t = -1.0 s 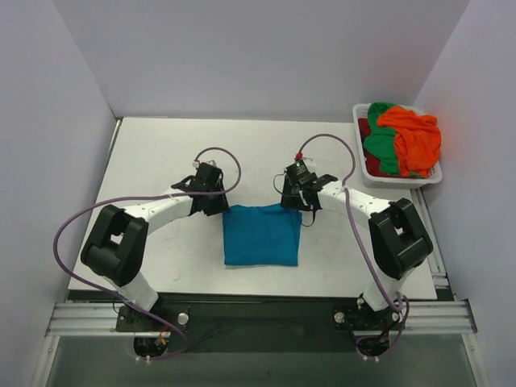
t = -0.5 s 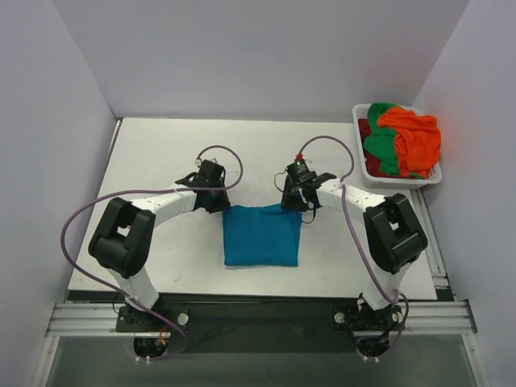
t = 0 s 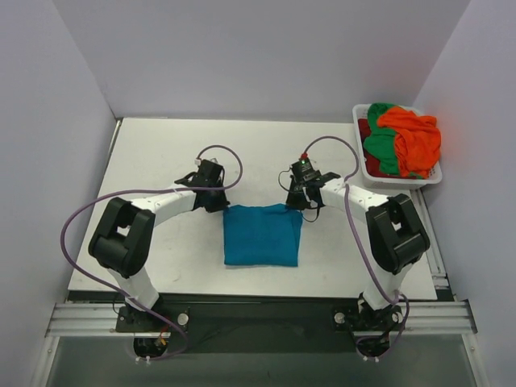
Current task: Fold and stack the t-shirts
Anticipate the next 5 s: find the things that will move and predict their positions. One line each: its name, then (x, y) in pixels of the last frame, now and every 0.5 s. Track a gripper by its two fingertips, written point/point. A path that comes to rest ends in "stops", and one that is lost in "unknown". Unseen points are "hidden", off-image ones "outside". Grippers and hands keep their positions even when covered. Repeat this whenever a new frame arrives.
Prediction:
folded blue t-shirt: (261, 235) (265, 231) (266, 231) (265, 231) (265, 231) (265, 231) (245, 222) (205, 204) (148, 222) (135, 229) (135, 230)
left gripper: (229, 206)/(226, 209) (229, 206)/(225, 209) (236, 223)/(232, 226) (232, 247)/(230, 254) (216, 207)/(229, 233) (228, 202)/(239, 227) (218, 204)/(222, 221) (181, 209)/(178, 213) (130, 238)/(128, 243) (124, 236)/(126, 265) (118, 191)/(147, 209)
right gripper: (287, 206)/(290, 208) (291, 203)/(295, 206) (280, 212)/(284, 215) (282, 244)/(286, 246) (284, 244)/(288, 246) (293, 221)/(289, 240) (300, 207)/(291, 237) (305, 206)/(295, 235) (298, 204)/(291, 235) stops

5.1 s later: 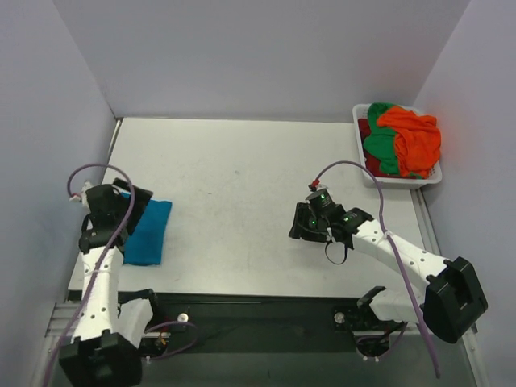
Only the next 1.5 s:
left gripper: (116, 179)/(152, 193) (204, 181)/(221, 208) (247, 190)/(249, 223) (244, 193)/(241, 227)
right gripper: (298, 204)/(289, 236) (316, 201)/(304, 232) (331, 199)/(317, 230) (335, 199)/(322, 231)

